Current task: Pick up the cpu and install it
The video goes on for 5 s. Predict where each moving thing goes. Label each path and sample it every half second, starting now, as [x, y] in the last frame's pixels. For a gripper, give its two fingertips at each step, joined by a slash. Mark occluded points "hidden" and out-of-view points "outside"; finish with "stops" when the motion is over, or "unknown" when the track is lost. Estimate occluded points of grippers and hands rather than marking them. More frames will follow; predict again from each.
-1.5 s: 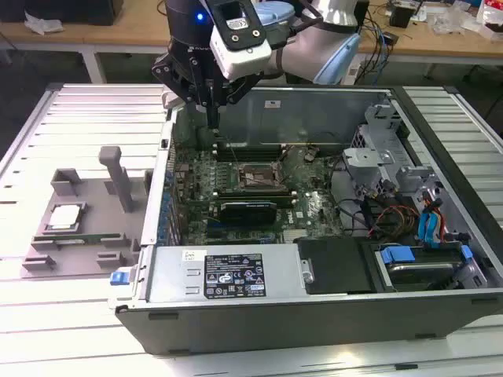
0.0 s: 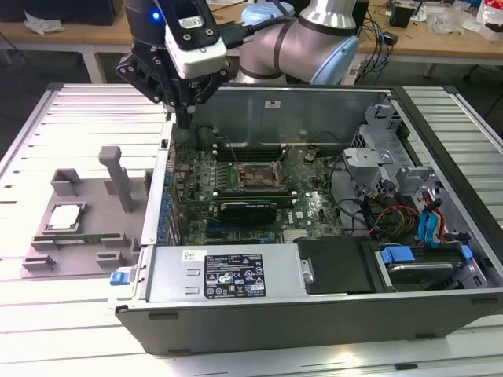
gripper: [188, 128]/[188, 128] [175, 128]/[175, 128] [163, 129]/[163, 129] [155, 129]/[155, 129] [148, 129]/[147, 129] [140, 129]/[139, 129] [134, 129]/[133, 129] [129, 129]/[129, 129] [124, 129]/[124, 129] [120, 129]/[119, 129] [115, 129]/[115, 129]

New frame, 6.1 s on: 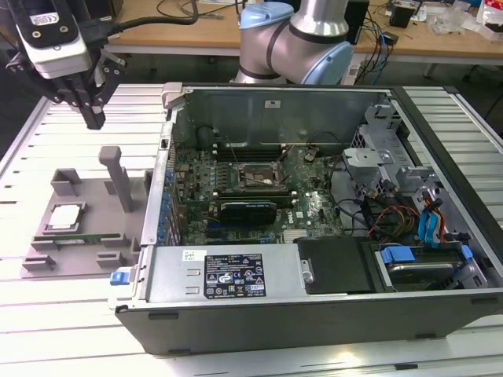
gripper: [102, 129]/[101, 129] [94, 129]/[94, 129] [88, 129]/[87, 129] [78, 130]/[78, 130] [72, 130]/[71, 130] [63, 130]/[63, 130] [54, 131]/[53, 131] [47, 135]/[47, 135] [35, 141]/[34, 141] [27, 146]/[26, 146] [24, 147]/[23, 147]

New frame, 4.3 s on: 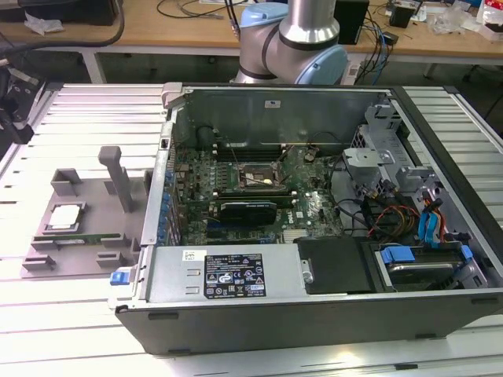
gripper: [29, 145]/[29, 145] [24, 147]/[24, 147] [24, 147]/[23, 147] [22, 150]/[22, 150] [21, 153]/[20, 153] [21, 154]/[21, 154] [24, 155]/[18, 155] [35, 154]/[6, 154] [36, 155]/[7, 155] [37, 157]/[9, 157] [39, 160]/[10, 160]

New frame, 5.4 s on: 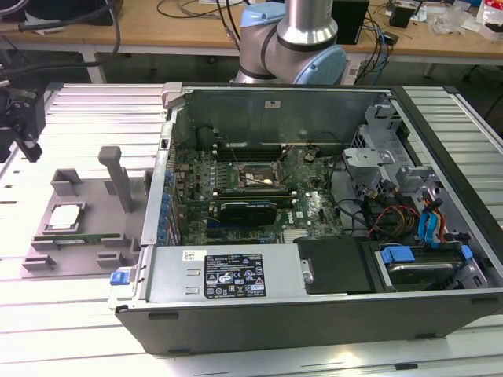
gripper: [40, 162]/[12, 162] [42, 165]/[14, 165] [47, 172]/[20, 173] [49, 174]/[22, 175] [53, 179]/[26, 180] [55, 179]/[23, 180] [56, 180]/[25, 181] [58, 183]/[27, 184] [60, 187]/[30, 188] [63, 191]/[32, 192] [65, 194]/[35, 195]

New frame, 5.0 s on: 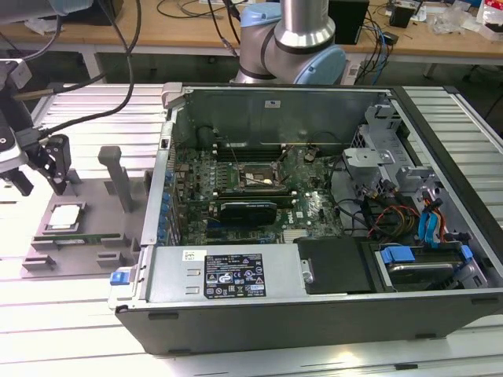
gripper: [65, 194]/[35, 195] [66, 196]/[36, 197] [67, 197]/[38, 199] [68, 199]/[39, 200] [69, 201]/[40, 203] [71, 204]/[42, 205] [73, 207]/[44, 208] [74, 209]/[46, 210] [76, 211]/[48, 213] [79, 216]/[51, 217] [80, 216]/[53, 218]

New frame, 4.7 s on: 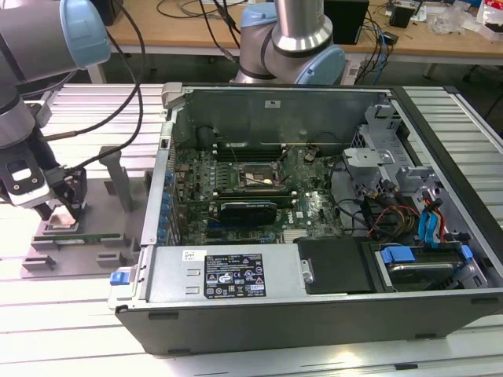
silver square CPU: [64, 215] [64, 215] [64, 215] [64, 215] [64, 215] [64, 213] [63, 211] [61, 208] [59, 206] [57, 204] [56, 201]
gripper: [80, 216]/[53, 218] [80, 216]/[53, 218] [82, 215]/[51, 218] [84, 215]/[52, 217] [85, 217]/[54, 220] [83, 217]/[56, 219] [80, 212]/[53, 215] [79, 211]/[52, 214] [78, 209]/[50, 211] [77, 207]/[49, 209] [75, 204]/[48, 207]

